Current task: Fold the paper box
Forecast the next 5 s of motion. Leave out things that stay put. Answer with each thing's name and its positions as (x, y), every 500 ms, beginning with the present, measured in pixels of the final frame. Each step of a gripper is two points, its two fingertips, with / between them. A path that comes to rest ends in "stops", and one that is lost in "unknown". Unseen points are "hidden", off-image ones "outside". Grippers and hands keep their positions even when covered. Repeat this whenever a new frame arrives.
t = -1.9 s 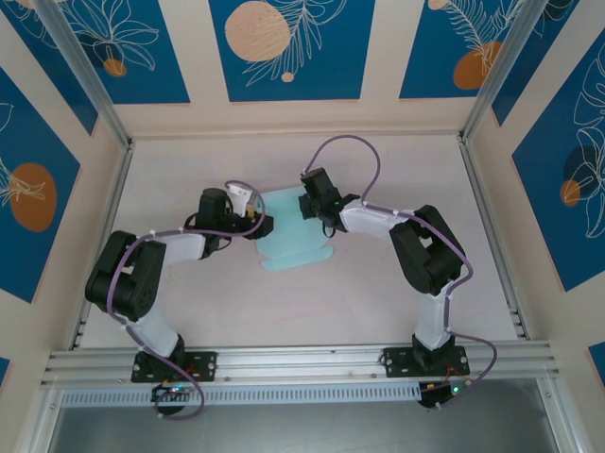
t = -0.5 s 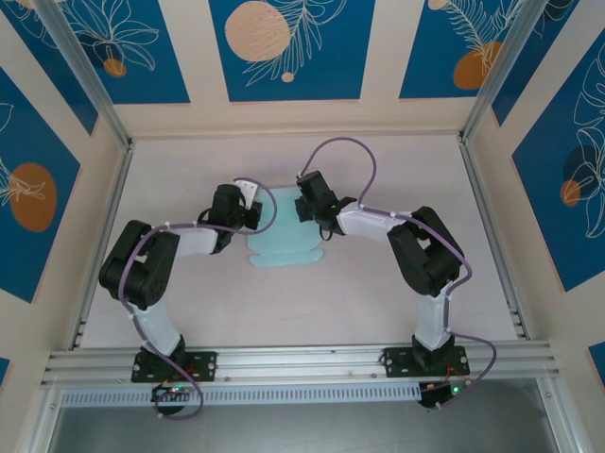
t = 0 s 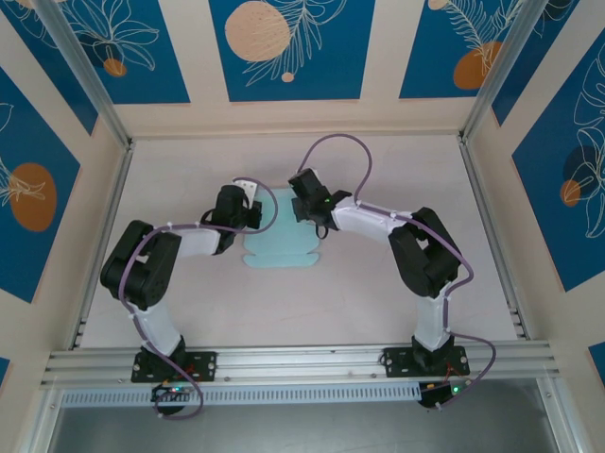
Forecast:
light teal paper box: (281, 226) (281, 241) (281, 253) (283, 252) (281, 250) (278, 248) (283, 253) (287, 256) (295, 256) stops
robot's left gripper: (256, 203)/(257, 203) (251, 219)/(253, 219) (249, 238)/(250, 238) (248, 237)/(250, 237) (244, 234)/(246, 234) (243, 228)/(247, 228) (242, 231)/(259, 231) (240, 242)/(258, 241) (237, 237)/(260, 235) (232, 228)/(255, 225) (238, 229)/(251, 227)
robot's right gripper: (307, 203)/(309, 202) (307, 214)/(309, 214) (305, 234)/(310, 232) (307, 234)/(309, 233) (302, 234)/(304, 233) (302, 233)/(304, 233) (308, 239)/(310, 238) (310, 243)/(313, 242) (314, 245)/(320, 242) (306, 230)/(322, 222) (299, 198)/(318, 191)

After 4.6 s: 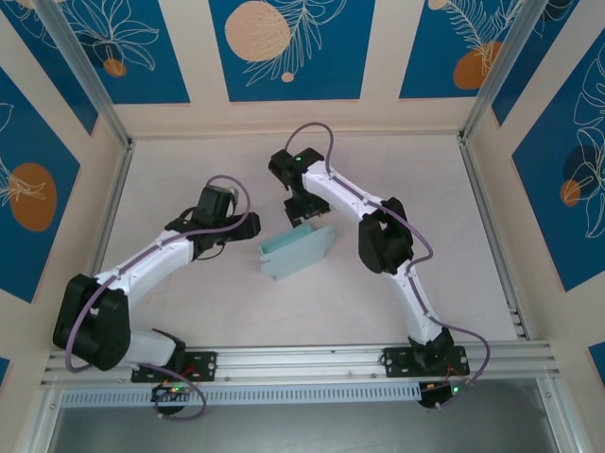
light teal paper box: (295, 251) (295, 251) (295, 251) (294, 250) (290, 244) (295, 238) (300, 232) stops
robot's left gripper: (232, 227)/(254, 223) (238, 231)/(249, 229) (243, 235)/(254, 233) (244, 241)/(255, 240) (246, 242)/(258, 241) (281, 259)/(293, 259) (255, 247)/(271, 246) (246, 213)/(266, 227) (260, 197)/(271, 212) (268, 209)/(275, 219) (279, 212)/(282, 216)
robot's right gripper: (301, 224)/(319, 215) (309, 192)/(327, 186) (348, 248)/(362, 247) (317, 282)/(330, 282) (315, 262)/(325, 263) (315, 217)/(324, 219) (338, 200)/(347, 202) (345, 215)/(361, 215) (332, 224)/(351, 220) (326, 223)/(338, 220) (329, 222)/(338, 220)

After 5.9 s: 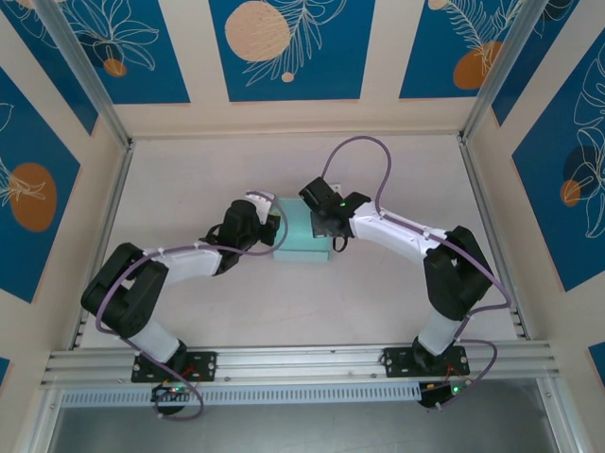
light teal paper box: (302, 229) (297, 232) (293, 234) (289, 239) (282, 239) (282, 239) (282, 238) (283, 238) (288, 233) (286, 227) (285, 226)
robot's left gripper: (277, 216)/(278, 217) (270, 216)/(274, 217) (267, 219)/(272, 220) (265, 226)/(270, 226) (263, 231)/(267, 231) (264, 231)/(264, 231) (263, 230)/(263, 230) (264, 230)/(264, 230) (267, 231)/(267, 231) (276, 229)/(276, 229) (280, 231)/(280, 231)
robot's right gripper: (329, 223)/(330, 223) (322, 225)/(323, 225) (319, 226)/(320, 226) (316, 234)/(317, 234) (312, 240)/(313, 240) (310, 237)/(311, 237) (309, 236)/(310, 236) (309, 234)/(310, 234) (313, 229)/(314, 228) (319, 217)/(321, 217) (306, 225)/(307, 224)

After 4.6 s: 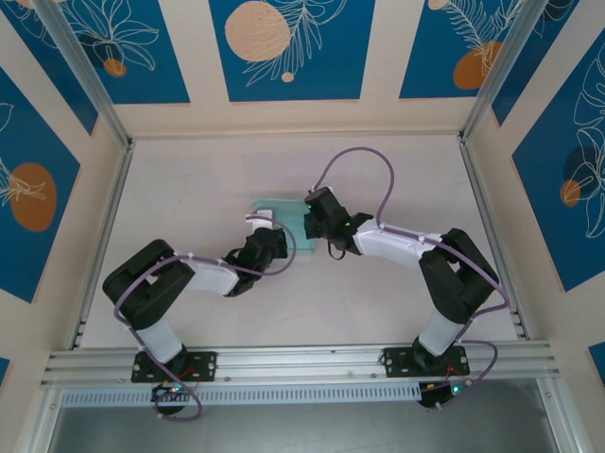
robot's left gripper: (279, 230)/(279, 230) (277, 232)/(280, 232) (241, 208)/(258, 209) (226, 202)/(247, 213) (242, 215)/(253, 223) (239, 210)/(250, 216) (245, 203)/(253, 210) (252, 202)/(258, 207) (251, 195)/(262, 202) (255, 194)/(261, 198) (262, 199)/(262, 199)
robot's right gripper: (314, 218)/(316, 218) (307, 224)/(307, 224) (312, 222)/(313, 222) (316, 218)/(316, 218) (312, 212)/(313, 211) (304, 217)/(317, 210) (314, 215)/(325, 210) (313, 218)/(323, 215) stops

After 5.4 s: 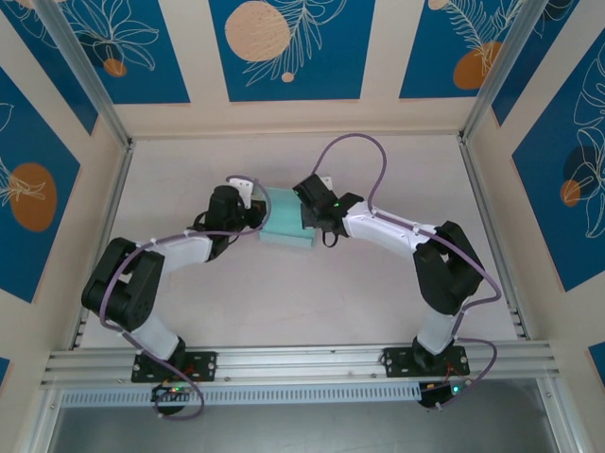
light teal paper box: (288, 217) (283, 220) (278, 221) (274, 230) (272, 229) (271, 226) (271, 224) (272, 223) (278, 223) (276, 227) (274, 231)
robot's left gripper: (265, 204)/(265, 204) (260, 208)/(260, 208) (259, 212)/(259, 212) (256, 223)/(257, 224) (249, 243)/(266, 246) (231, 243)/(254, 246) (220, 197)/(250, 196) (232, 213)/(261, 214) (235, 215)/(263, 216) (237, 219)/(264, 220) (238, 223)/(263, 224)
robot's right gripper: (316, 212)/(317, 212) (310, 213)/(310, 213) (307, 218)/(307, 218) (305, 228)/(306, 228) (300, 231)/(301, 231) (300, 236)/(300, 236) (298, 236)/(299, 236) (296, 237)/(297, 237) (283, 248)/(305, 243) (275, 260)/(305, 250) (295, 241)/(317, 241)

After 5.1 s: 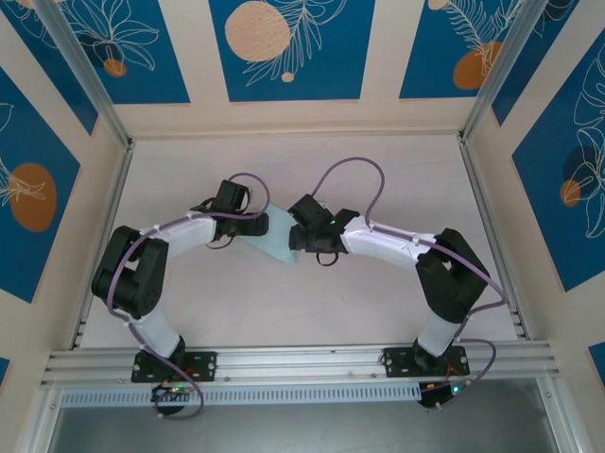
light teal paper box: (274, 232) (277, 234) (282, 236) (285, 237) (285, 237) (286, 232) (287, 228) (286, 229) (285, 241) (288, 251) (291, 248)
robot's left gripper: (238, 223)/(263, 225) (245, 224)/(262, 225) (250, 243)/(269, 240) (232, 229)/(254, 223) (231, 229)/(252, 220) (231, 228)/(251, 219) (226, 226)/(247, 216) (213, 211)/(234, 201) (211, 226)/(231, 215) (217, 221)/(235, 211) (218, 222)/(237, 212)
robot's right gripper: (297, 240)/(317, 241) (296, 238)/(308, 239) (307, 232)/(319, 233) (287, 247)/(306, 230) (285, 267)/(294, 243) (281, 250)/(285, 239) (281, 240)/(282, 238) (276, 231)/(277, 230) (291, 228)/(291, 228) (290, 232)/(291, 231) (289, 235)/(295, 230)

